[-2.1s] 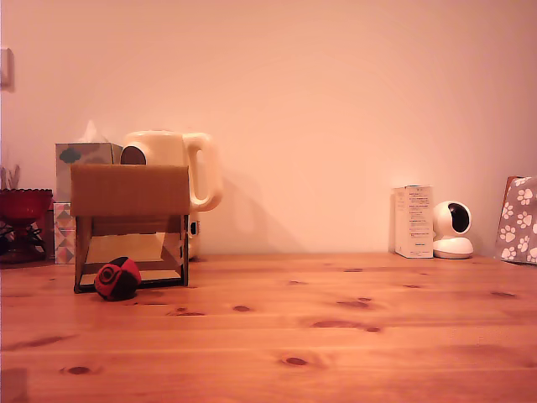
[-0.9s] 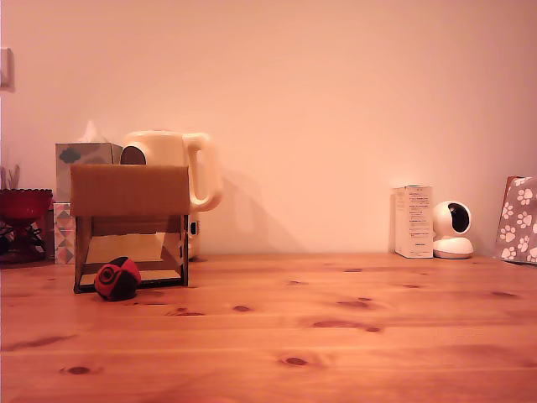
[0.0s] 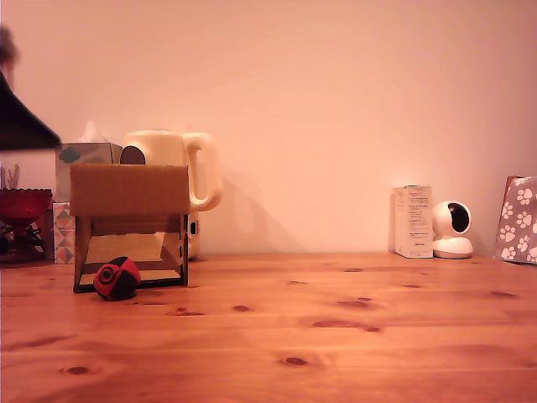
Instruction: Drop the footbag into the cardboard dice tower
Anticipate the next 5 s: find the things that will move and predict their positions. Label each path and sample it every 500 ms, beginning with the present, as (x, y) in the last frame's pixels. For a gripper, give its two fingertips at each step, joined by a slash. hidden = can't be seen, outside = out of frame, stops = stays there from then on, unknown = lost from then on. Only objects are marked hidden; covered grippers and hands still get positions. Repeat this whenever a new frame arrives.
red and black footbag: (117, 279) (117, 279) (117, 279) (117, 279) (120, 275) (122, 272) (124, 205) (125, 108) (126, 70) (129, 97) (137, 140)
gripper: (52, 132)/(53, 132) (73, 211)/(73, 211) (82, 235)/(108, 225) (89, 251)/(140, 242) (95, 280)/(144, 274) (115, 280)/(125, 279) (129, 236)/(138, 234) (125, 95)/(133, 92) (120, 68)/(128, 66) (132, 91)/(139, 89) (136, 140)/(143, 139)

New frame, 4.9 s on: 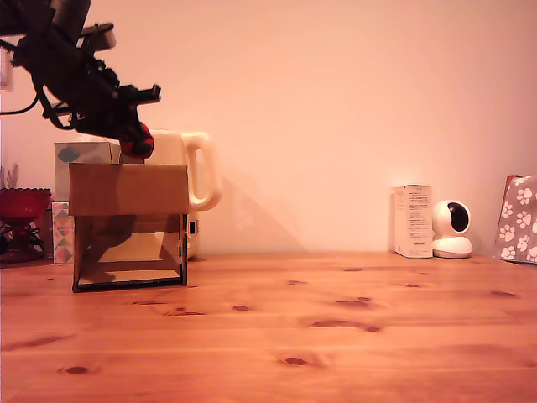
red and black footbag: (137, 140) hidden (156, 282) stops
gripper: (137, 140)/(144, 139) (131, 136)/(158, 133) (122, 123)/(137, 121) (119, 109)/(119, 109) (117, 126)/(118, 126) (113, 189)/(113, 189) (122, 206)/(122, 206) (138, 248)/(138, 248) (120, 242)/(164, 235) (132, 222)/(180, 214) (146, 269)/(193, 264)

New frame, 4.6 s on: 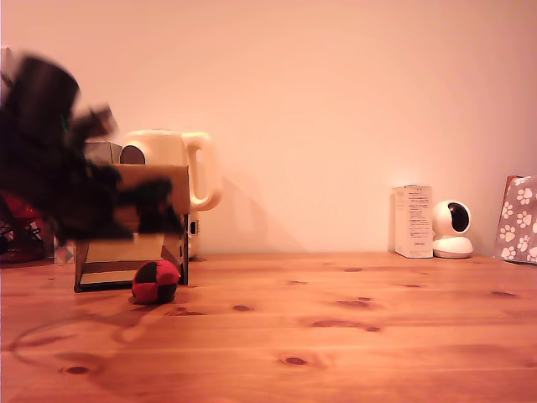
red and black footbag: (156, 282) (155, 283) (154, 276) (144, 202) (132, 138) (123, 97) (131, 101) (143, 134) (147, 164) (166, 275) (168, 276)
gripper: (135, 234)/(183, 227) (147, 274)/(188, 270) (158, 277)/(167, 277) (150, 194)/(157, 193) (140, 117)/(147, 115) (117, 78)/(125, 78) (135, 97)/(142, 97) (147, 131)/(153, 130) (142, 135)/(153, 134) (130, 147)/(161, 143) (144, 116)/(145, 116)

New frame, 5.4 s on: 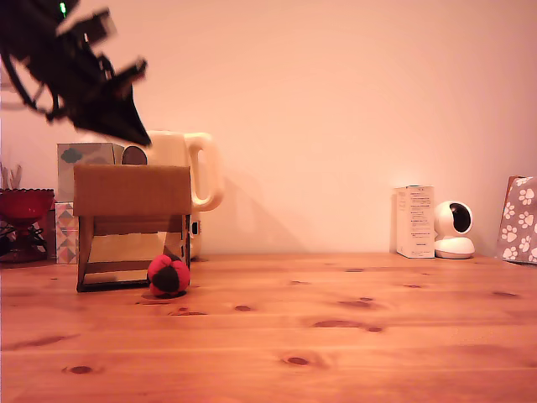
red and black footbag: (168, 276) (168, 276) (168, 276) (168, 276) (168, 276) (168, 276) (168, 276) (168, 276) (168, 276) (159, 266) (147, 165)
gripper: (153, 147)/(153, 147) (153, 140)/(153, 140) (121, 205)/(121, 205) (121, 198)/(121, 198) (128, 203)/(129, 203) (136, 241)/(157, 236) (143, 236)/(188, 227) (149, 266)/(195, 260) (161, 283)/(183, 281) (159, 272)/(169, 270) (146, 171)/(156, 168)

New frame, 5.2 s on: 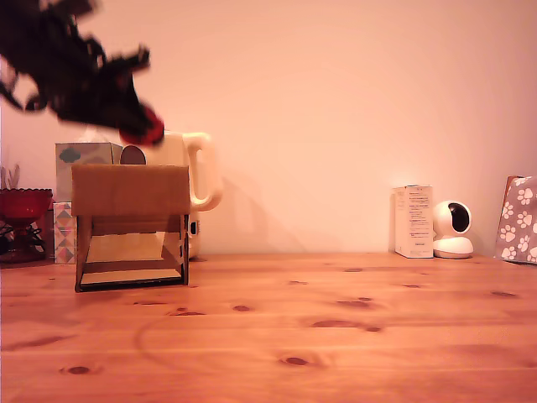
red and black footbag: (142, 124) (138, 86) (140, 114) (142, 141) (148, 217) (153, 277) stops
gripper: (143, 133)/(153, 130) (136, 92)/(146, 90) (142, 124)/(151, 123) (144, 151)/(154, 150) (125, 167)/(163, 164) (144, 119)/(147, 118) (164, 121)/(164, 121) (151, 145)/(151, 145) (116, 206)/(116, 206) (125, 216)/(126, 216) (121, 217)/(134, 214)

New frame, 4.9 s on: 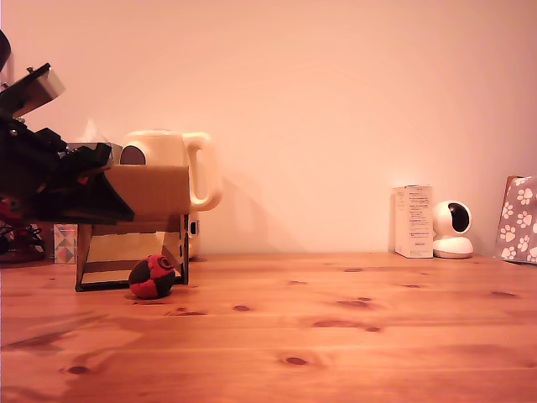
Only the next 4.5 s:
red and black footbag: (153, 277) (153, 277) (153, 277) (153, 277) (152, 274) (150, 269) (147, 246) (141, 156) (138, 87) (138, 105)
gripper: (121, 217)/(133, 214) (119, 209)/(134, 205) (118, 242)/(155, 236) (130, 263)/(171, 259) (135, 267)/(175, 264) (147, 284)/(166, 283) (148, 247)/(159, 246) (141, 169)/(152, 166) (138, 100)/(149, 98) (136, 110)/(146, 109)

